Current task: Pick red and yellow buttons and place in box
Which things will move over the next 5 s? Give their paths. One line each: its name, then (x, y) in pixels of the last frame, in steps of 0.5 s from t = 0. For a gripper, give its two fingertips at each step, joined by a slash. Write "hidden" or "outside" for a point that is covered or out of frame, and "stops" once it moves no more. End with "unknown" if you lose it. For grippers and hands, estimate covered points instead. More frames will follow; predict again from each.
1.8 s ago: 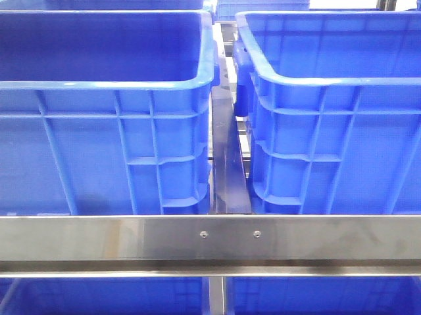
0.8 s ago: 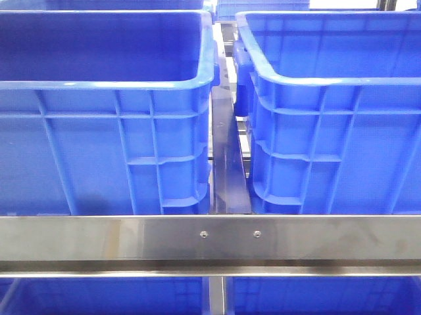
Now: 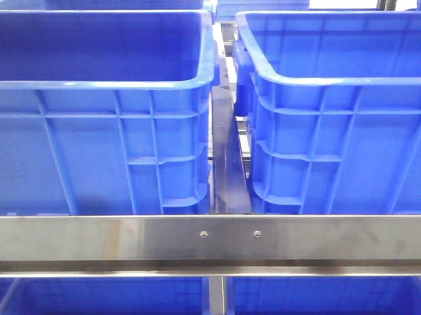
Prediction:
left gripper: outside outside (34, 64)/(89, 64) (59, 99)/(109, 98) (66, 117)/(106, 116) (82, 101)/(106, 96) (105, 43)/(124, 31) outside outside outside outside

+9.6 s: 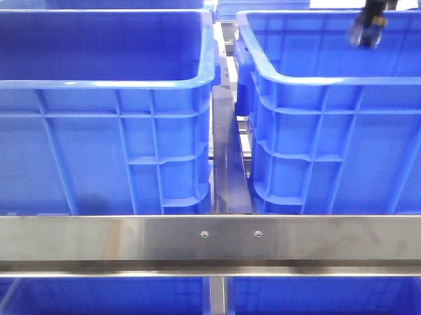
red push button: (368, 25) (350, 56) (338, 76) (336, 79) hidden (340, 86) stops
right gripper: (362, 16)/(381, 18) (341, 49)/(362, 51) (327, 70)/(349, 73) (321, 77)/(351, 80) (328, 52)/(372, 55) (348, 6)/(391, 9) outside outside outside outside outside

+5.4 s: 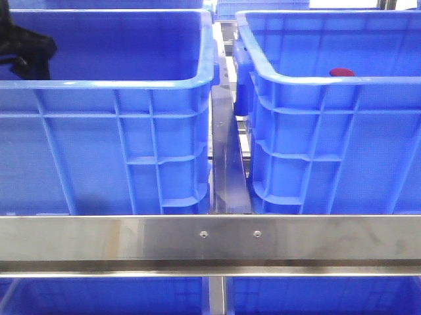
left gripper: (0, 100)/(45, 99) (4, 127)/(50, 125) (16, 127)/(38, 126) (24, 80)/(41, 76) outside outside outside outside outside outside outside

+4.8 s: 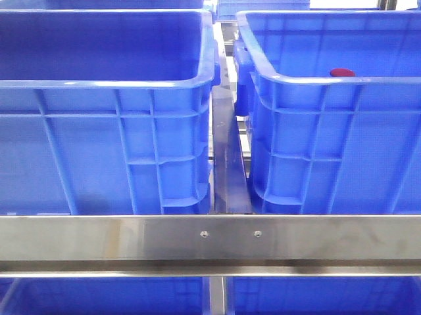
yellow push button: hidden hidden hidden hidden hidden (404, 19) (413, 62) (405, 76) (401, 81) (402, 83) (404, 85)
right gripper: outside outside outside outside outside outside (405, 42)/(420, 47) (391, 68)/(414, 71) (387, 75)/(410, 79) outside outside

